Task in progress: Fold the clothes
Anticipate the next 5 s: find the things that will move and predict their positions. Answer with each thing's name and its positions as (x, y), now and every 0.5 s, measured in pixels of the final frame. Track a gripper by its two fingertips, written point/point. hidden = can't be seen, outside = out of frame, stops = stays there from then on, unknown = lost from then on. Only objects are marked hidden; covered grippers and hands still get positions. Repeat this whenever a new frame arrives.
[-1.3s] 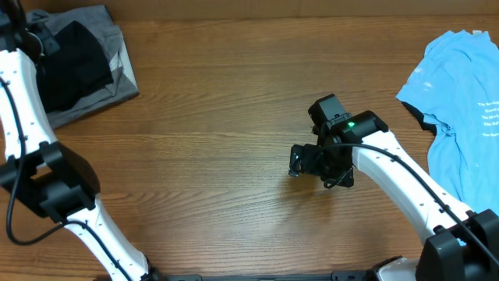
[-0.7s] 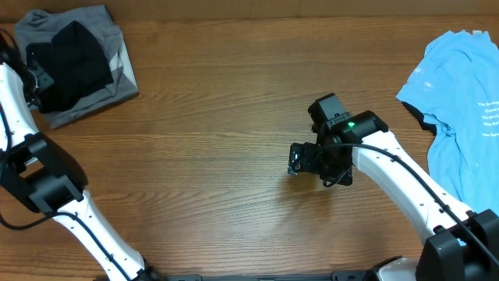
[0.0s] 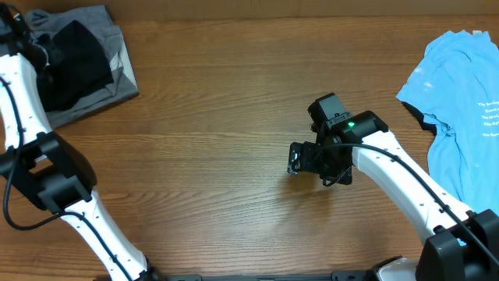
robot's left gripper: (57, 59)/(58, 58) (71, 60)/(72, 59) (61, 60)/(91, 38) (36, 39)/(72, 10) (38, 123)/(87, 94) (92, 176)/(133, 156) (115, 184)/(145, 158) (123, 185)/(150, 157) (129, 190)/(154, 160) stops
robot's right gripper: (290, 171)/(326, 178) (289, 170)/(326, 177) (288, 169)/(324, 177) (290, 164)/(327, 173) (348, 172)/(384, 177) (353, 152)/(386, 162) (369, 149)/(405, 165) (369, 163)/(407, 180) (385, 156)/(423, 168) (356, 157)/(396, 153) (352, 161)/(391, 156)

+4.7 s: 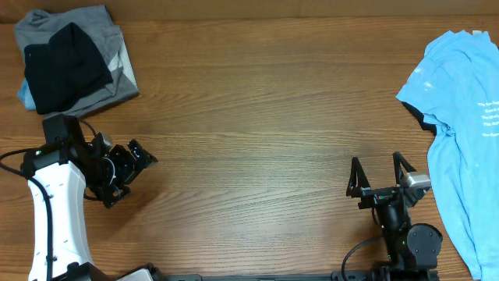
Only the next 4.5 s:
robot's left gripper: (130, 191)/(155, 161) (130, 191)/(155, 161) (130, 191)/(155, 161) (129, 185)/(161, 162) (148, 188)/(185, 184) (151, 165)/(189, 169) (132, 160)/(171, 158) (129, 168)/(168, 162) stops

